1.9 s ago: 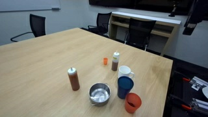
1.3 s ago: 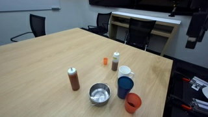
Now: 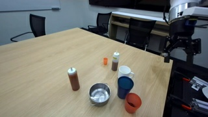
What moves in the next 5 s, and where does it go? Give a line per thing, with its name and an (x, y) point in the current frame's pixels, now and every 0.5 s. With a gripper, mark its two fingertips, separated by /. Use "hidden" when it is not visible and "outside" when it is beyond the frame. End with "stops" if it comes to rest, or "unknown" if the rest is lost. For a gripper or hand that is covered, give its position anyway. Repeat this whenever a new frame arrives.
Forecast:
gripper: (187, 64)/(167, 62) (190, 71)/(167, 67) (186, 71)/(164, 65) (168, 78)/(148, 67) (163, 81)/(144, 70) (162, 84)/(144, 73) (164, 99)/(145, 87) (162, 105)/(143, 93) (155, 102)/(138, 90) (151, 101)/(136, 89) (147, 104)/(132, 92)

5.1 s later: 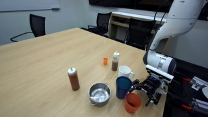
large orange plastic cup: (133, 103) (133, 105) (134, 106) (132, 105) (131, 105) (131, 104) (131, 105) (132, 103) (135, 100) (136, 96) (131, 88)
blue plastic cup: (123, 87) (123, 87) (123, 87) (121, 87) (119, 87) (118, 87) stops
dark red beans: (131, 106) (132, 108) (132, 109) (131, 109) (129, 108) (129, 108) (130, 108) (131, 106) (133, 103) (135, 99) (132, 91)
gripper: (146, 106)/(131, 93) (147, 111)/(130, 99) (146, 111)/(130, 100) (142, 110)/(126, 100) (139, 109)/(123, 101) (138, 109)/(124, 102) (138, 109)/(124, 102) (140, 108)/(125, 101) (142, 105)/(126, 98) (145, 99)/(130, 93) (137, 88)/(125, 82)

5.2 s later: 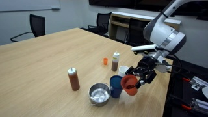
large orange plastic cup: (130, 85) (134, 89) (135, 86) (130, 80) (125, 71) (121, 59) (116, 60) (108, 57) (106, 66) (105, 76) (103, 80)
dark red beans: (131, 88) (135, 92) (136, 89) (132, 83) (127, 74) (123, 61) (117, 62) (109, 60) (107, 67) (106, 75) (103, 78)
gripper: (136, 88)/(125, 83) (142, 93)/(128, 87) (145, 91)/(129, 84) (136, 84)/(124, 77) (133, 77)/(121, 71) (127, 61)/(116, 58) (123, 62)/(111, 61) (114, 59)/(103, 57) (108, 68)/(97, 66) (110, 78)/(98, 75) (109, 83)/(97, 81)

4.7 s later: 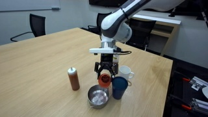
large orange plastic cup: (105, 80) (101, 80) (100, 79) (99, 78) (98, 77) (99, 76) (98, 77) (98, 78) (98, 79) (99, 80) (97, 81)
dark red beans: (105, 79) (101, 78) (100, 77) (100, 76) (99, 75) (100, 75) (99, 76) (98, 79) (98, 83) (98, 87) (97, 99)
gripper: (111, 81)/(99, 79) (107, 82)/(95, 79) (105, 81)/(93, 78) (104, 79)/(92, 76) (104, 79)/(92, 76) (105, 79)/(93, 76) (104, 78)/(91, 74) (106, 78)/(94, 74) (105, 81)/(93, 76) (105, 83)/(92, 79) (105, 85)/(91, 81)

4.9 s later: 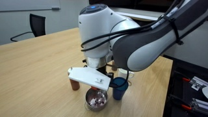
large orange plastic cup: (97, 81) (97, 79) (96, 79) (95, 79) (94, 80) (88, 75) (86, 67) (88, 67) (88, 68) (89, 71) (90, 74)
gripper: (105, 85)/(91, 81) (104, 81)/(90, 78) (102, 78)/(88, 75) (100, 83)/(87, 79) (100, 84)/(88, 78) (92, 80)/(81, 72) (90, 70)/(81, 62) (92, 72)/(86, 64) (91, 74)/(84, 66) (93, 76)/(86, 68) (94, 79)/(87, 72)

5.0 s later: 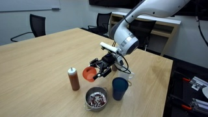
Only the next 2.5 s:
large orange plastic cup: (90, 74) (91, 79) (91, 80) (93, 82) (98, 82) (100, 83)
gripper: (94, 79)/(87, 72) (95, 84)/(88, 77) stops

